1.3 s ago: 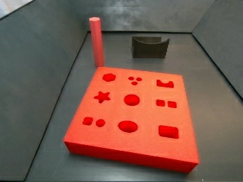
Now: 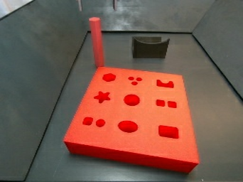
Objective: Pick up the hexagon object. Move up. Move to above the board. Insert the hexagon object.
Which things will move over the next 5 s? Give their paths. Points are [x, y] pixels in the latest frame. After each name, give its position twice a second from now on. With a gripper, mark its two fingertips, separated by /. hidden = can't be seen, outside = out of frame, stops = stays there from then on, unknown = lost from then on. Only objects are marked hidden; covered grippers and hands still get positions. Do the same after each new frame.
red hexagonal peg: [97, 43] [97, 43] [97, 43] [98, 43] [96, 41] [97, 33] [97, 25] [98, 16] [96, 0] [98, 0] [105, 0]
gripper: [114, 9]/[84, 11] [113, 19]/[84, 20] [113, 31]/[85, 32] [105, 32]/[93, 33] [103, 31]/[91, 32] [104, 30]/[91, 30] [103, 14]/[89, 14] outside outside outside outside

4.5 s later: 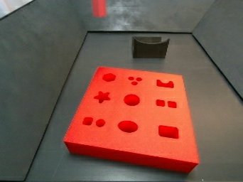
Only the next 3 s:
red hexagonal peg: [98, 0] [105, 0] [111, 0] [111, 9] [112, 29] [110, 41] [106, 45]
gripper: outside outside outside outside [121, 11]/[103, 10] [119, 30]/[102, 29] [113, 35]/[96, 34]

